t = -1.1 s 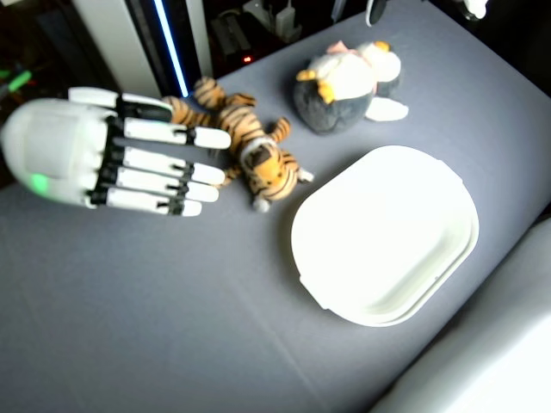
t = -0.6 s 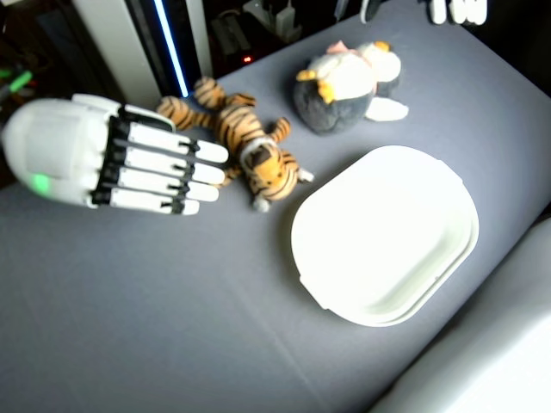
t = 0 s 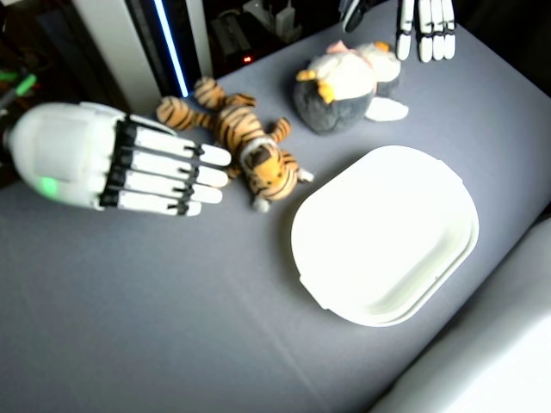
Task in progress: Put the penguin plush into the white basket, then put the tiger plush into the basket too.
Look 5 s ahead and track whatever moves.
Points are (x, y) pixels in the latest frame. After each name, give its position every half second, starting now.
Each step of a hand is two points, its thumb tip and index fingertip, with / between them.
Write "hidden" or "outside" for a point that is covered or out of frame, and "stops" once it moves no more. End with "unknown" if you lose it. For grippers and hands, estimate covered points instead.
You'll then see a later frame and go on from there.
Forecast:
grey and white penguin plush: (349, 87) (349, 87) (355, 82) (375, 64) (425, 101) (442, 153) (446, 180) (442, 179) stops
orange striped tiger plush: (244, 145) (244, 145) (244, 145) (244, 145) (244, 145) (244, 145) (244, 145) (244, 145) (249, 144) (257, 142) (263, 147)
left robot hand: (176, 136)/(230, 158) (177, 137)/(231, 159) (178, 139)/(231, 163) (177, 140)/(229, 164) (180, 145)/(232, 167) (181, 147)/(232, 167) (186, 137)/(235, 149) (203, 111)/(244, 101) (218, 106)/(256, 93) (232, 115)/(269, 112) (236, 111)/(273, 96)
right robot hand: (348, 30)/(402, 59) (343, 46)/(382, 91) (356, 41)/(383, 85) (389, 21)/(418, 63) (426, 48)/(478, 91) (432, 95)/(495, 134) (410, 99)/(483, 126) (371, 55)/(432, 65) (356, 40)/(411, 47) (356, 43)/(410, 58) (354, 42)/(409, 59)

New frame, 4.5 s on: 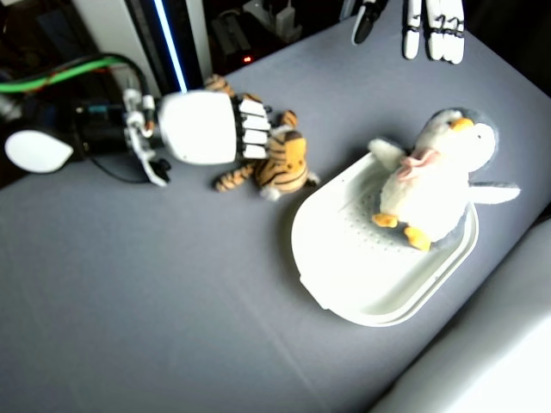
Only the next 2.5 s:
orange striped tiger plush: (257, 142) (263, 147) (268, 152) (367, 194) (375, 220) (354, 239)
left robot hand: (232, 115)/(269, 112) (236, 111)/(273, 96) (240, 107)/(276, 81) (334, 148)/(370, 124) (338, 153)/(384, 131) (313, 147)/(373, 124)
right robot hand: (356, 43)/(410, 58) (354, 42)/(409, 59) (352, 41)/(408, 60) (352, 44)/(409, 64) (354, 43)/(414, 59) (357, 42)/(420, 50)

